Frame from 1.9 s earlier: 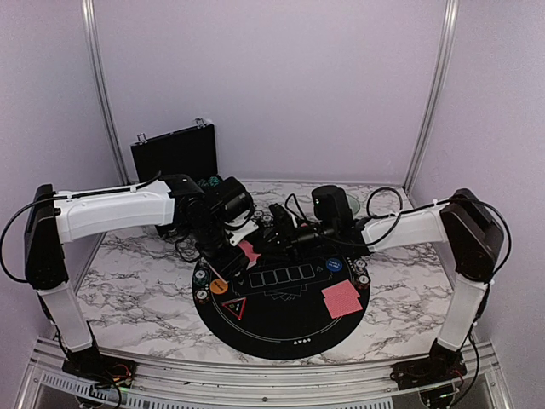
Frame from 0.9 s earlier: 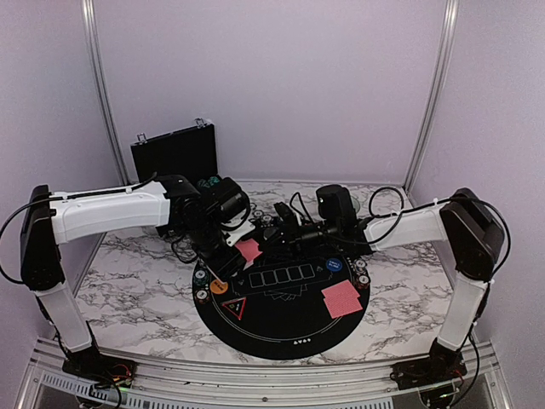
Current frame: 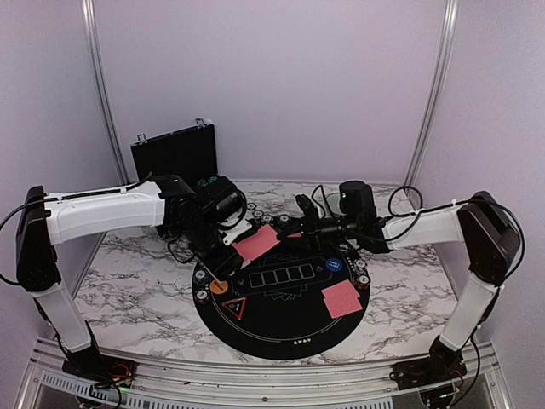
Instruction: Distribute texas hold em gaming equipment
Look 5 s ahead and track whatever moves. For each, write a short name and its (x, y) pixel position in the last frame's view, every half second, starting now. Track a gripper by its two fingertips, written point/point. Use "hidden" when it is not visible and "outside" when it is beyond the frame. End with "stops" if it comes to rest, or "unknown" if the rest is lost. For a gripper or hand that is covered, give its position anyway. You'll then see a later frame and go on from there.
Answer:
red-backed playing card: (257, 243) (267, 241) (297, 235) (303, 233) stops
right gripper: (277, 236)/(278, 239) (284, 233)/(285, 236) (312, 229)/(313, 231) (316, 228)/(317, 230) (314, 228)/(315, 230) (318, 229)/(318, 233) (322, 228)/(321, 236) (324, 227)/(323, 236) (322, 224)/(322, 232) (311, 217)/(317, 223) (303, 217)/(309, 226)

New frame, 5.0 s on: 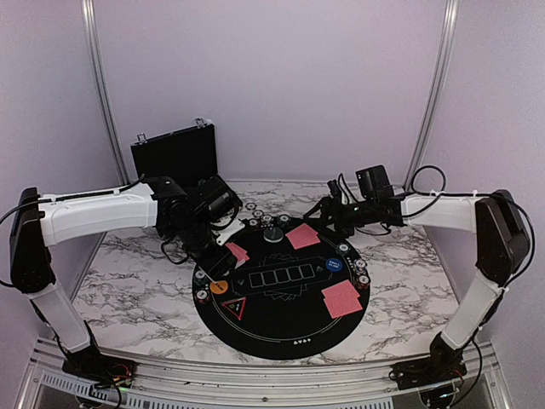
jack of hearts card: (231, 255) (236, 252) (241, 254) (241, 254) (241, 254) (241, 254) (242, 253) stops
right gripper: (304, 216)/(310, 225) (287, 232)/(293, 244) (261, 244)/(268, 258) (252, 247)/(261, 261) (244, 250)/(254, 264) (241, 252)/(250, 265) (242, 253)/(250, 264) (243, 252)/(253, 263) (244, 252)/(254, 262) (246, 251)/(255, 261) (248, 249)/(258, 258)

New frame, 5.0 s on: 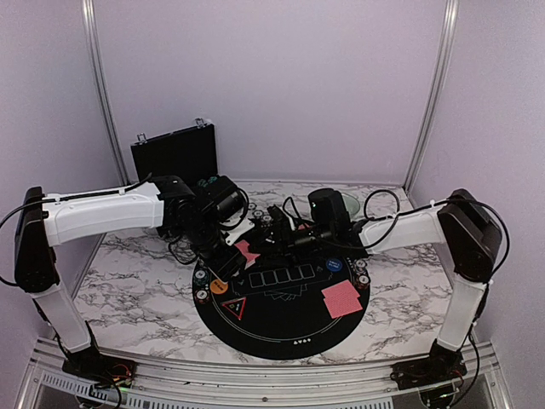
red-backed card deck: (241, 255) (241, 255) (241, 255) (241, 255) (239, 258) (229, 260) (216, 262) (211, 262) stops
jack of hearts card: (245, 252) (245, 252) (245, 252) (245, 252) (245, 253) (246, 247) (261, 234) (267, 241) (266, 256) (259, 273) (258, 282)
clubs number card: hidden hidden hidden hidden hidden (227, 260) (216, 261) (211, 261) stops
left gripper: (244, 263)/(233, 246) (244, 263)/(233, 246) (244, 263)/(233, 246) (244, 263)/(233, 246) (241, 267)/(231, 249) (232, 270)/(221, 252) (219, 270)/(208, 253) (214, 269)/(203, 252) stops
right gripper: (249, 249)/(258, 258) (252, 248)/(259, 257) (253, 248)/(258, 256) (253, 251)/(255, 255) (255, 251)/(256, 254) (261, 241)/(262, 244) (275, 230)/(276, 232) (276, 241)/(277, 244) (271, 261)/(273, 264) (267, 279)/(269, 283) (267, 283)/(272, 293)

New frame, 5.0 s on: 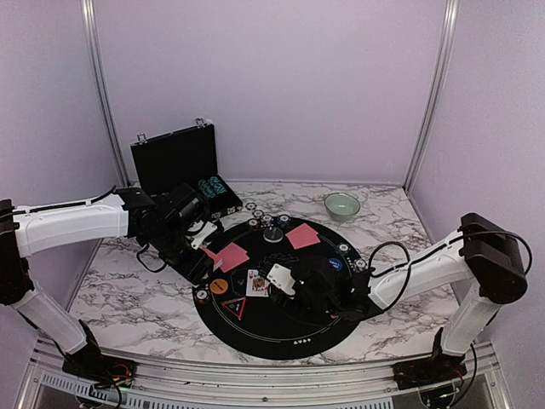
red-backed card deck: (209, 260) (210, 260) (210, 260) (211, 259) (212, 258) (212, 258) (213, 257) (217, 256) (225, 257) (234, 258) (239, 258)
clubs number card: (209, 259) (210, 259) (210, 259) (211, 258) (212, 257) (212, 257) (213, 256) (217, 255) (225, 256) (234, 257) (239, 257)
left gripper: (212, 267)/(202, 251) (212, 267)/(202, 251) (213, 267)/(202, 251) (214, 266)/(204, 250) (215, 265)/(204, 249) (215, 265)/(204, 249) (216, 264)/(205, 248) (220, 263)/(209, 247) (228, 265)/(218, 248) (236, 266)/(226, 249) (242, 268)/(232, 250)
right gripper: (267, 284)/(272, 294) (270, 283)/(274, 290) (272, 282)/(276, 286) (272, 282)/(275, 284) (266, 284)/(270, 286) (261, 283)/(265, 285) (259, 276)/(263, 279) (256, 262)/(262, 269) (251, 259)/(260, 269) (246, 256)/(257, 268) (242, 255)/(254, 268)

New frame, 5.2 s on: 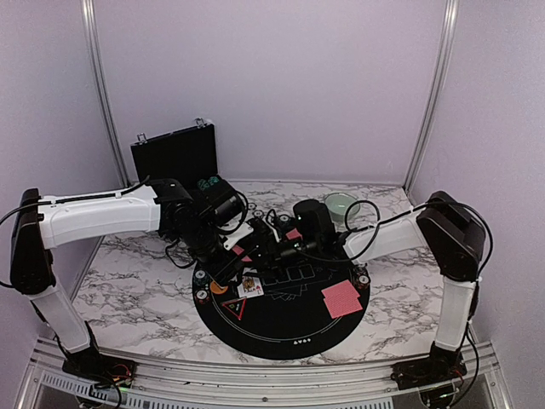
red-backed card deck: (239, 258) (239, 258) (239, 258) (239, 258) (239, 258) (239, 259) (238, 259) (238, 260) (233, 263) (225, 263) (219, 263)
clubs number card: (239, 257) (239, 257) (241, 256) (243, 256) (244, 256) (244, 256) (244, 256) (244, 257) (244, 256) (263, 245) (278, 235)
left gripper: (242, 268)/(232, 250) (242, 268)/(232, 250) (242, 268)/(232, 250) (242, 268)/(232, 250) (242, 268)/(232, 250) (241, 268)/(231, 250) (241, 269)/(231, 251) (240, 270)/(230, 252) (236, 272)/(225, 254) (229, 272)/(218, 255) (222, 271)/(211, 254)
right gripper: (240, 257)/(251, 269) (240, 258)/(251, 269) (241, 257)/(252, 268) (244, 256)/(254, 267) (246, 253)/(255, 264) (248, 253)/(255, 263) (250, 255)/(254, 261) (252, 255)/(254, 258) (256, 251)/(257, 254) (277, 239)/(278, 242) (290, 233)/(292, 235)

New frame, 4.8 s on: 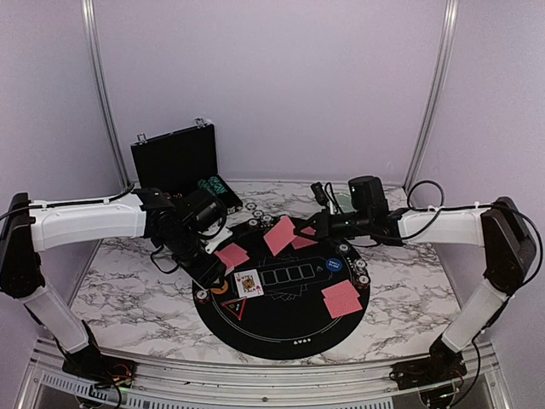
clubs number card: (280, 235) (273, 235) (266, 244) (264, 258) (270, 277) stops
right gripper: (294, 231)/(295, 233) (284, 236)/(285, 239) (273, 249)/(274, 252) (271, 263)/(273, 267) (278, 280)/(283, 286) (292, 269)/(297, 272) (288, 268)/(293, 272) (285, 266)/(289, 270) (284, 267)/(287, 270) (282, 266)/(285, 269) (276, 263)/(279, 267)

